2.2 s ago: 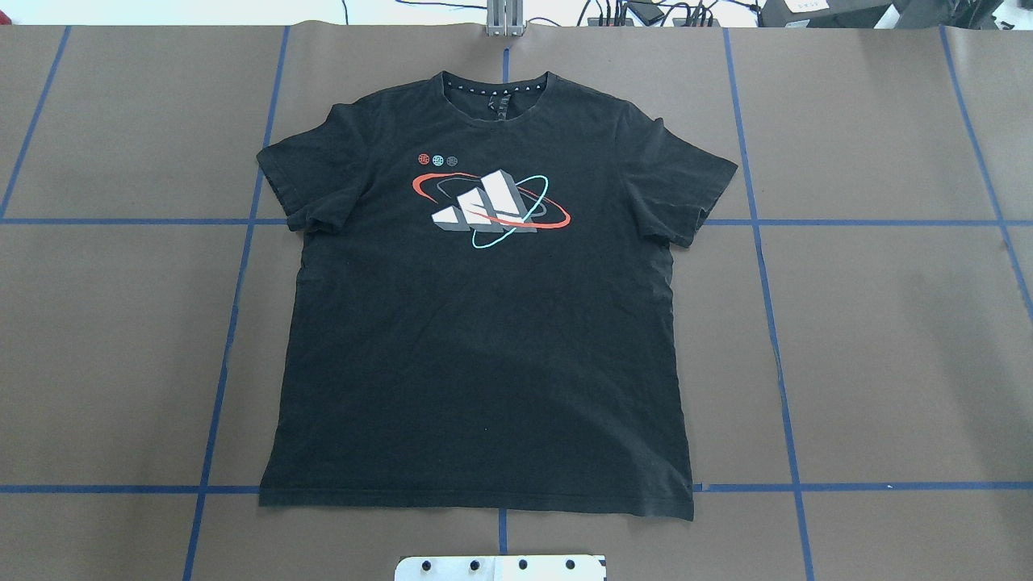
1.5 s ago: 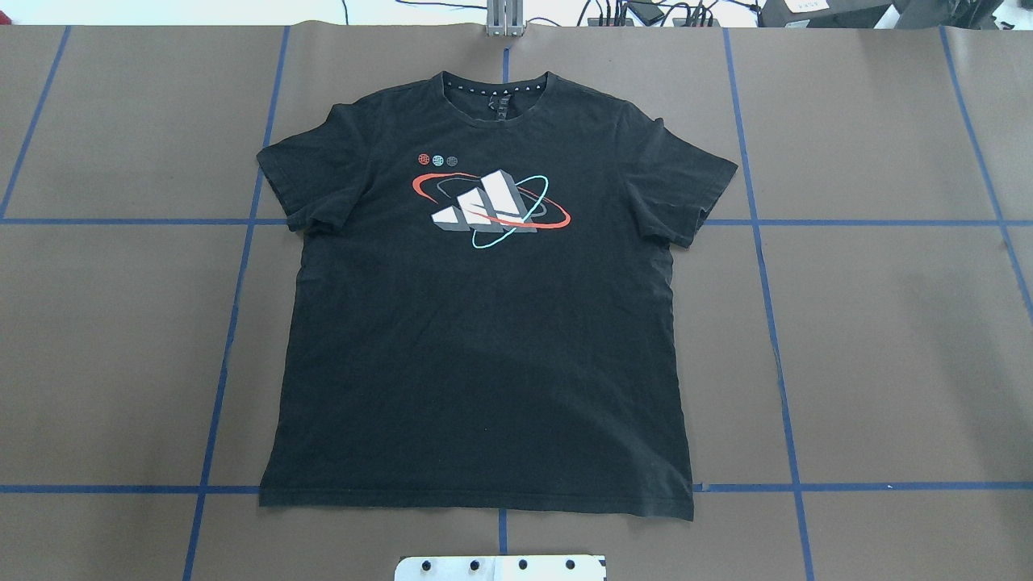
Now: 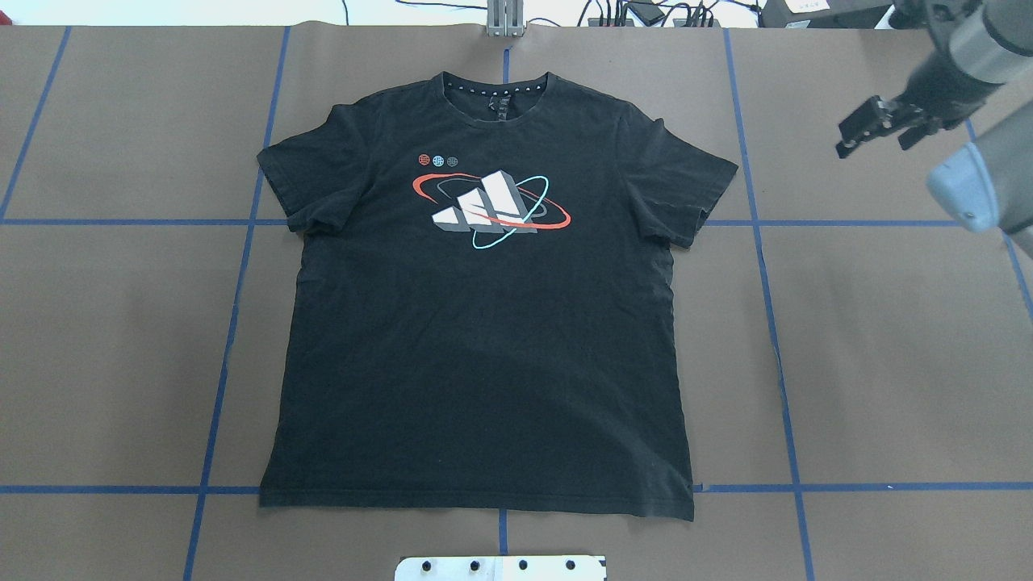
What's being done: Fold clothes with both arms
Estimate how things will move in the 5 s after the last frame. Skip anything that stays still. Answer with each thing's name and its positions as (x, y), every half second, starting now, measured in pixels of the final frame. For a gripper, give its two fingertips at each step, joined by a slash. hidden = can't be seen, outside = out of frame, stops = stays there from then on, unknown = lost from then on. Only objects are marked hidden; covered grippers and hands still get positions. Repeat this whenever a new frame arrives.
robot's right gripper: (803, 140)/(860, 134) (706, 138)/(756, 135) (695, 151)/(743, 149) (705, 157)/(744, 155) (711, 163)/(740, 161) (712, 169)/(738, 168) (710, 175)/(729, 173) (718, 175)/(724, 174) (716, 171)/(718, 171) (665, 151)/(667, 151) (581, 158)/(583, 158)

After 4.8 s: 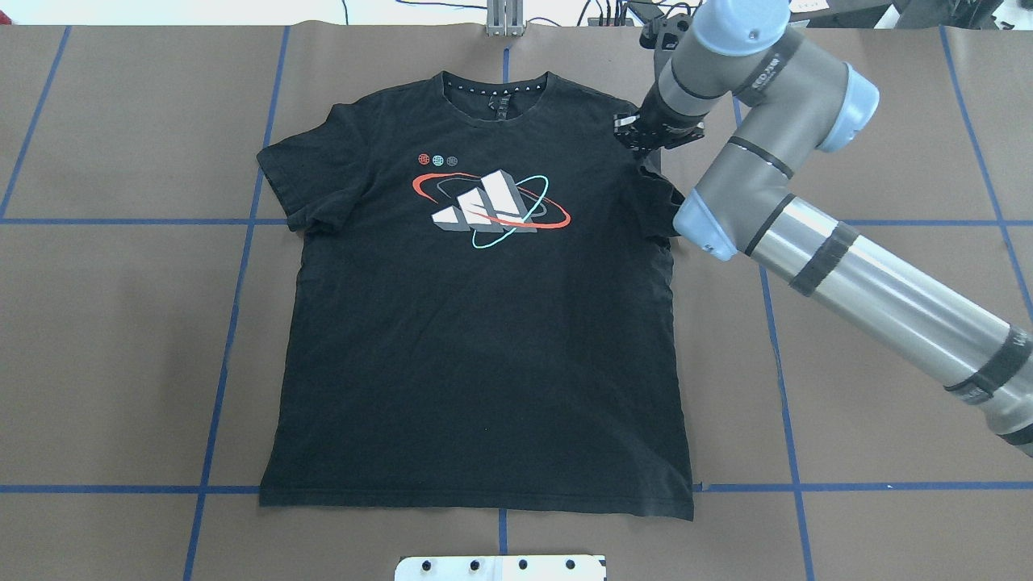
robot's left gripper: outside outside outside outside/(38, 120) (105, 102)/(156, 112) (186, 121)/(235, 128) (231, 131)/(279, 133) (250, 139)/(283, 141) (253, 145)/(279, 146) (255, 148)/(272, 149) (259, 149)/(270, 149)
robot's right gripper: (616, 156)/(619, 156) (560, 162)/(563, 162) (541, 168)/(568, 168) (547, 143)/(603, 146) (623, 148)/(681, 142) (744, 167)/(800, 154) (772, 172)/(827, 158) stops

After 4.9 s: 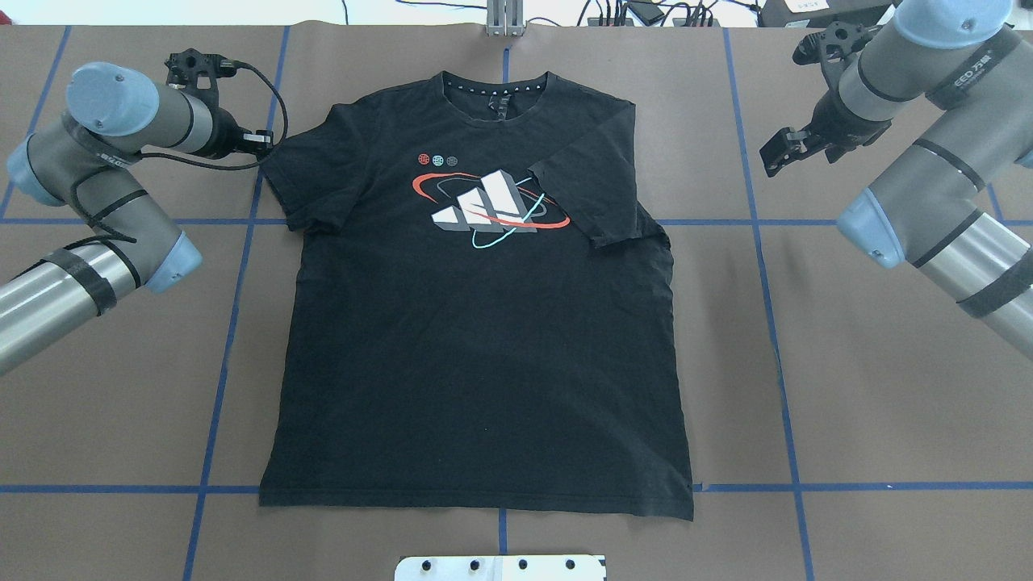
robot's left gripper: (258, 149)/(270, 150) (265, 149)/(266, 149) (280, 146)/(280, 146) (327, 129)/(327, 128) (407, 147)/(408, 147) (423, 144)/(424, 144) (415, 140)/(437, 134) (348, 161)/(402, 156) (280, 240)/(334, 239) (251, 337)/(306, 341) (259, 431)/(316, 434)
robot's right gripper: (769, 172)/(825, 158) (769, 171)/(825, 158) (768, 171)/(824, 158) (766, 171)/(822, 158) (766, 171)/(822, 158) (764, 173)/(820, 160) (761, 174)/(817, 161) (721, 181)/(778, 176) (701, 261)/(762, 260) (717, 376)/(783, 376) (725, 441)/(793, 441)

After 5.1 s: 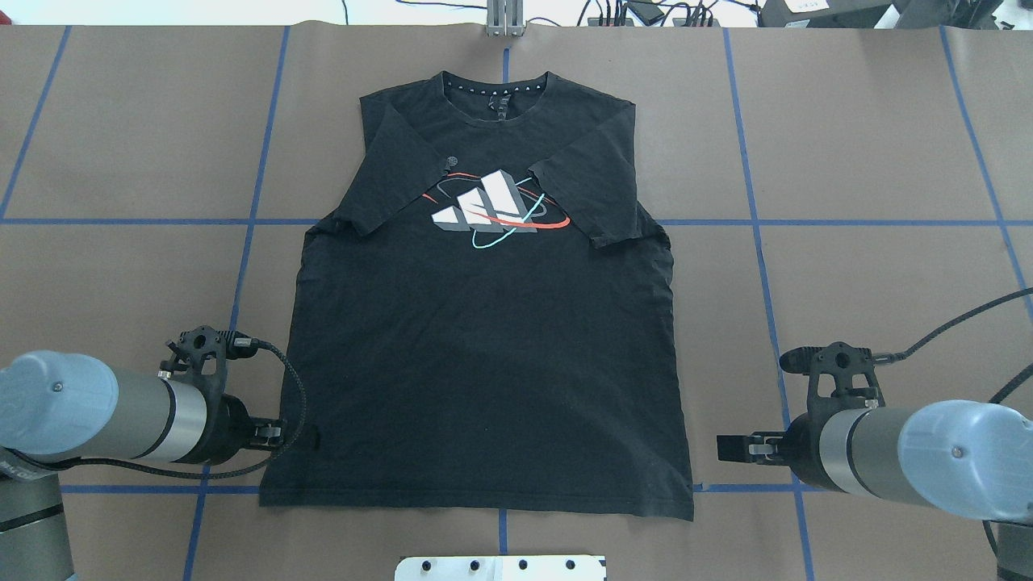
robot's left gripper: (258, 437)/(316, 440) (246, 475)/(303, 481) (252, 491)/(303, 496) (273, 494)/(294, 496) (284, 495)/(285, 495) stops
robot's right gripper: (725, 445)/(793, 444) (725, 458)/(792, 457) (725, 459)/(791, 458) (724, 459)/(791, 458) (720, 461)/(787, 460) (684, 478)/(749, 481) (670, 495)/(731, 495) (673, 507)/(721, 507) (676, 512)/(714, 512) (672, 512)/(702, 511) (685, 508)/(686, 508)

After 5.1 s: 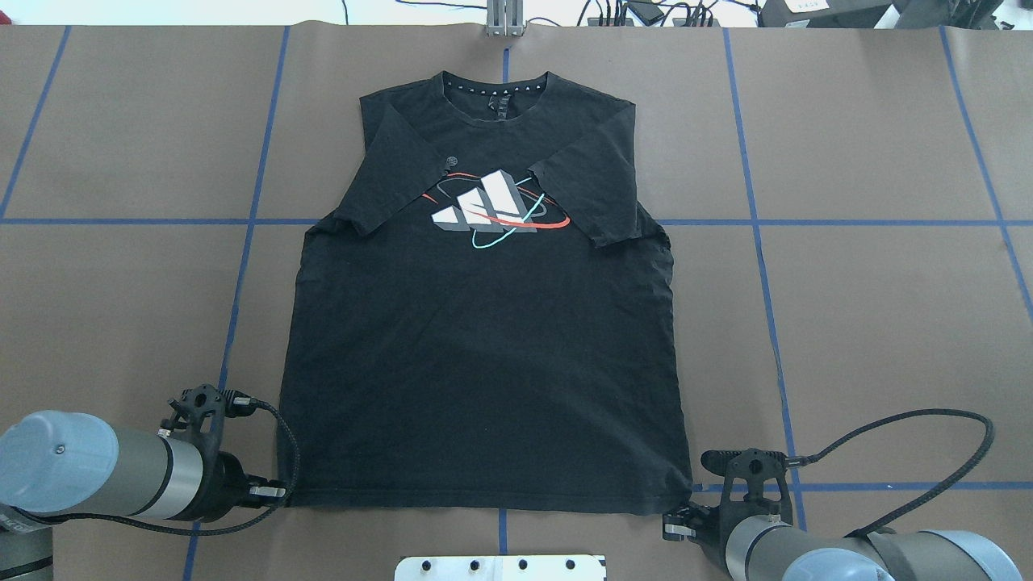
black printed T-shirt: (486, 303) (484, 309) (474, 366) (473, 377) (475, 338) (474, 292) (473, 272) (472, 263) (473, 251) stops
robot's left gripper: (287, 497)/(288, 497) (285, 512)/(286, 512) (233, 559)/(234, 559) (223, 568)/(224, 568) (266, 395)/(267, 395) (272, 274)/(273, 273) (271, 207)/(273, 206) (279, 168)/(280, 168) (297, 150)/(298, 150) stops
robot's right gripper: (684, 508)/(685, 508) (681, 508)/(682, 508) (716, 548)/(717, 548) (722, 571)/(723, 571) (676, 431)/(678, 431) (686, 314)/(687, 314) (677, 229)/(678, 229) (664, 171)/(665, 172) (651, 150)/(652, 151) (657, 155)/(657, 155) (663, 156)/(664, 156)

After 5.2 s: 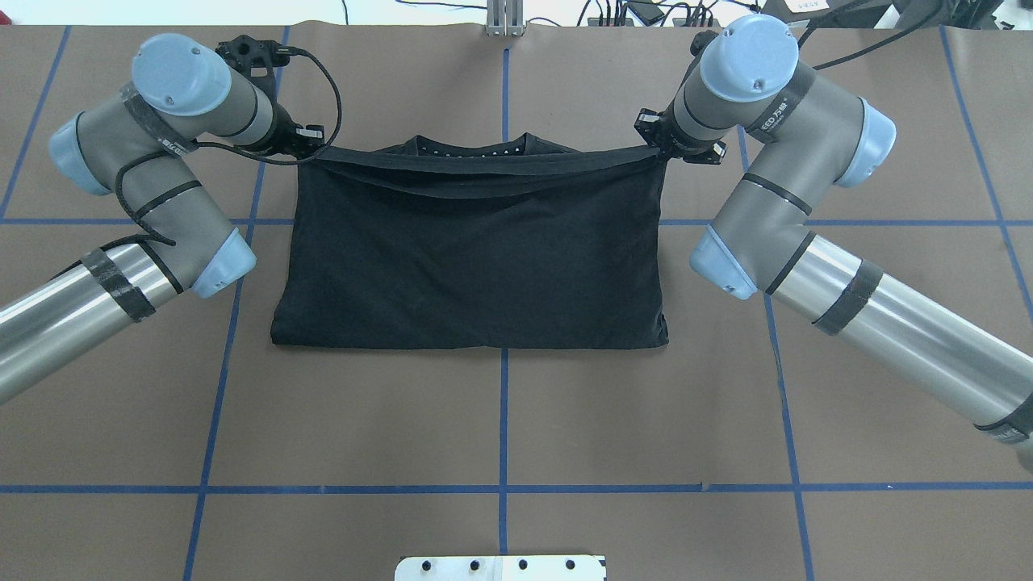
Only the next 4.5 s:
black printed T-shirt: (475, 247) (475, 250) (475, 250) (475, 250) (475, 250) (475, 250) (475, 250) (474, 250) (462, 250) (428, 243)
robot's left gripper: (302, 152)/(305, 152) (272, 154)/(312, 155) (224, 198)/(277, 202) (243, 277)/(292, 281) (263, 310)/(310, 314) (268, 324)/(315, 329) (278, 331)/(312, 334) (296, 334)/(298, 334) (276, 321)/(278, 321) (224, 235)/(225, 236)
robot's right gripper: (663, 155)/(664, 155) (647, 149)/(685, 161) (658, 170)/(715, 182) (658, 196)/(716, 206) (657, 197)/(715, 207) (657, 197)/(715, 206) (657, 196)/(715, 206) (657, 196)/(715, 206) (654, 199)/(713, 208) (651, 201)/(709, 211)

